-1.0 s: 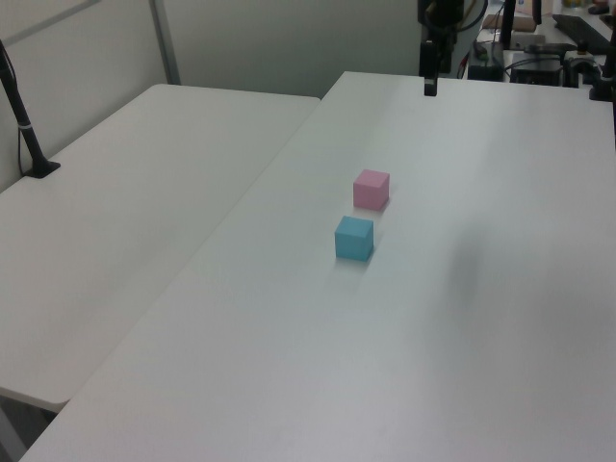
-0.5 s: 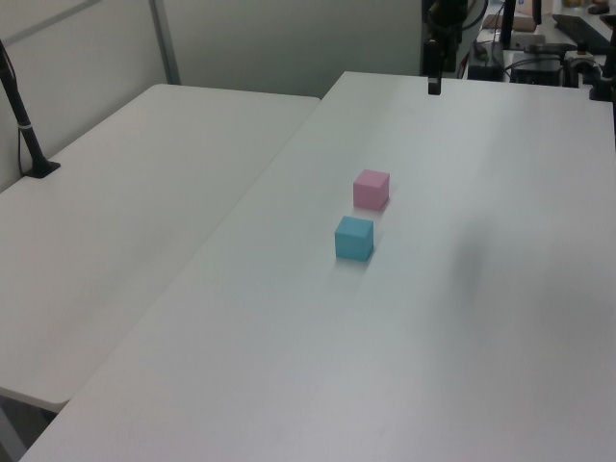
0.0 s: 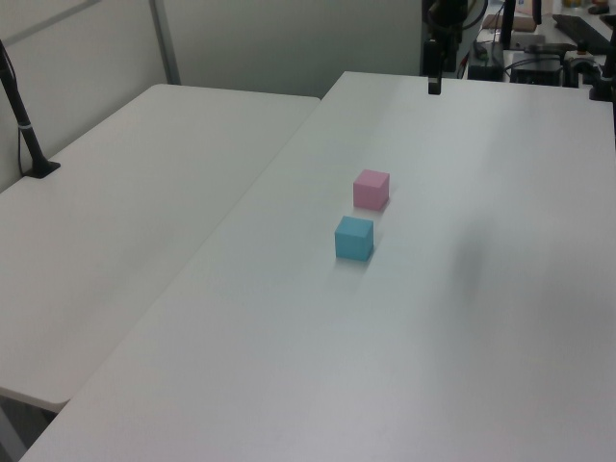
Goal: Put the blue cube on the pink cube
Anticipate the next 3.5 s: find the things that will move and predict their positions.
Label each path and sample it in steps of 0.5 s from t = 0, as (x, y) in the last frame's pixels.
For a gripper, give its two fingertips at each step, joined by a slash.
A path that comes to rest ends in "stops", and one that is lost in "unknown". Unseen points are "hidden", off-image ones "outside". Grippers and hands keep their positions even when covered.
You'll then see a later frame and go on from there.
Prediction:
blue cube: (354, 238) (354, 238) (354, 238) (354, 238) (352, 235) (363, 197) (374, 166) (375, 165)
gripper: (449, 73)/(435, 94) (427, 100)/(413, 120) (394, 165)/(382, 188) (374, 212)/(359, 237) (366, 235)/(353, 251) (379, 187)/(368, 201) (391, 152)/(380, 164) (384, 156)/(368, 176)

